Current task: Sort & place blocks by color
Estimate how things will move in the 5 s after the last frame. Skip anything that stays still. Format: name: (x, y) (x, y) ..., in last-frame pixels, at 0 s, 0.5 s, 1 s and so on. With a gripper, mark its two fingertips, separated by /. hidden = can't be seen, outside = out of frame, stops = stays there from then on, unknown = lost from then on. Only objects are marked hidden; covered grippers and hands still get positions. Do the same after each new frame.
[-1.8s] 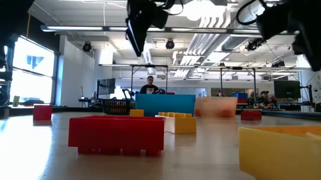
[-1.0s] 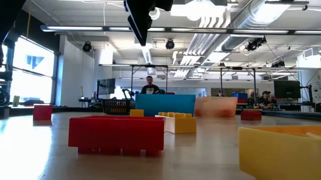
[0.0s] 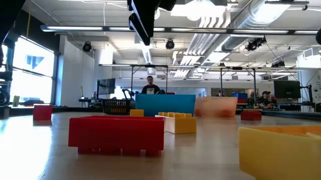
orange block: hidden hidden (300, 82) (231, 62) (217, 66) hidden hidden hidden hidden hidden hidden
robot's left gripper: (148, 44)/(150, 37) (150, 45)/(151, 38) (151, 46)/(153, 40) (151, 49)/(154, 44) (152, 49)/(157, 43) (134, 57)/(140, 54) (107, 77)/(112, 77) (82, 82)/(85, 85) (59, 78)/(65, 77) (43, 99)/(49, 102) (33, 112)/(37, 115)
robot's right gripper: outside outside (292, 82)/(297, 89) (222, 62)/(226, 67) (206, 65)/(208, 67) (205, 79)/(206, 79) (210, 92)/(212, 92) (208, 92)/(212, 91) (208, 92)/(212, 91) (206, 91)/(210, 91) (204, 91)/(208, 91)

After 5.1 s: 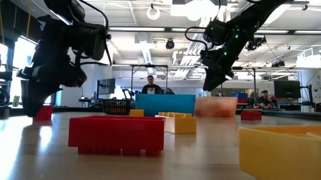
small red block: (43, 112) (53, 112) (54, 111) (54, 111) (55, 111) (59, 111) stops
robot's left gripper: (28, 115)/(31, 117) (35, 117)/(36, 118) (25, 114)/(27, 116) (31, 114)/(29, 116) (39, 114)/(33, 116) (52, 113)/(46, 114) (56, 113)/(49, 114) (63, 104)/(55, 105) (62, 100)/(52, 101) (71, 98)/(62, 100) (66, 101)/(55, 103)

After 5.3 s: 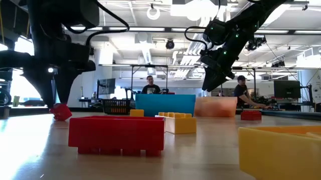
small red block: (61, 112) (62, 112) (67, 111) (101, 95) (136, 78) (150, 81) (151, 91) hidden hidden hidden hidden
robot's left gripper: (65, 105)/(54, 108) (67, 113)/(56, 117) (70, 114)/(65, 115) (118, 82)/(118, 83) (150, 70)/(152, 69) (152, 89)/(154, 89) (150, 96)/(153, 95) (154, 86)/(158, 85) (144, 75)/(145, 75) (121, 66)/(121, 68) (109, 65)/(110, 66)
robot's right gripper: (203, 90)/(207, 92) (203, 90)/(207, 92) (202, 90)/(206, 92) (194, 72)/(197, 74) (192, 54)/(195, 57) (187, 49)/(193, 55) (185, 37)/(193, 45) (173, 29)/(183, 41) outside/(157, 10) outside (163, 5)/(174, 20)

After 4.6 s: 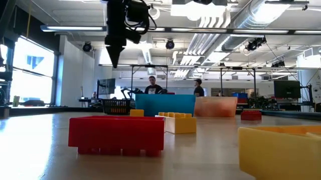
long yellow block: (176, 123) (176, 123) (176, 123) (176, 123) (174, 118) (170, 106) (166, 93) (162, 78) (158, 59) (153, 51) (146, 44)
robot's left gripper: (116, 66)/(116, 68) (109, 65)/(110, 66) (109, 65)/(110, 66) (109, 65)/(110, 66) (110, 65)/(111, 66) (110, 66)/(112, 66) (113, 66)/(112, 66) (111, 70)/(112, 68) (121, 65)/(123, 59) (131, 51)/(136, 40) (133, 44)/(138, 32)
robot's right gripper: outside (167, 20)/(179, 33) (177, 66)/(191, 75) (166, 96)/(186, 102) (167, 127)/(188, 128) (168, 123)/(178, 124) (156, 104)/(164, 104) (167, 80)/(173, 80) (160, 56)/(162, 57) (156, 54)/(156, 54) (146, 50)/(147, 50)

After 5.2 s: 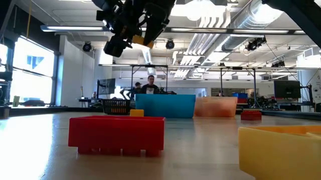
long yellow block: (143, 42) (141, 39) (140, 37) (135, 53) (128, 78) (125, 92) hidden hidden hidden hidden hidden
robot's left gripper: (132, 47)/(137, 36) (136, 45)/(141, 33) (138, 43)/(141, 35) (137, 55)/(138, 51) (122, 77)/(124, 77) (125, 91)/(127, 91) (125, 90)/(129, 91) (128, 87)/(133, 86) (130, 65)/(135, 64) (131, 58)/(135, 56) (131, 58)/(136, 56)
robot's right gripper: (146, 45)/(147, 46) (143, 40)/(145, 41) (142, 39)/(145, 41) (147, 42)/(154, 44) (151, 43)/(160, 47) (150, 43)/(160, 46) (151, 33)/(163, 40) (167, 31)/(178, 35) (172, 40)/(178, 40) (214, 55)/(214, 52) (236, 68)/(244, 66)

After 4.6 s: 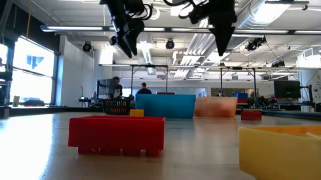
long red block: (251, 116) (251, 116) (251, 116) (251, 116) (251, 116) (252, 116) (253, 116) (249, 113) (237, 98) (193, 71) (173, 79)
robot's right gripper: (220, 56)/(220, 54) (239, 71)/(249, 69) (246, 88)/(252, 88) (248, 88)/(238, 89) (258, 102)/(243, 101) (259, 118)/(244, 116) (261, 124)/(250, 123) (254, 120)/(248, 120) (236, 103)/(233, 104) (186, 70)/(187, 73) (164, 75)/(168, 77)

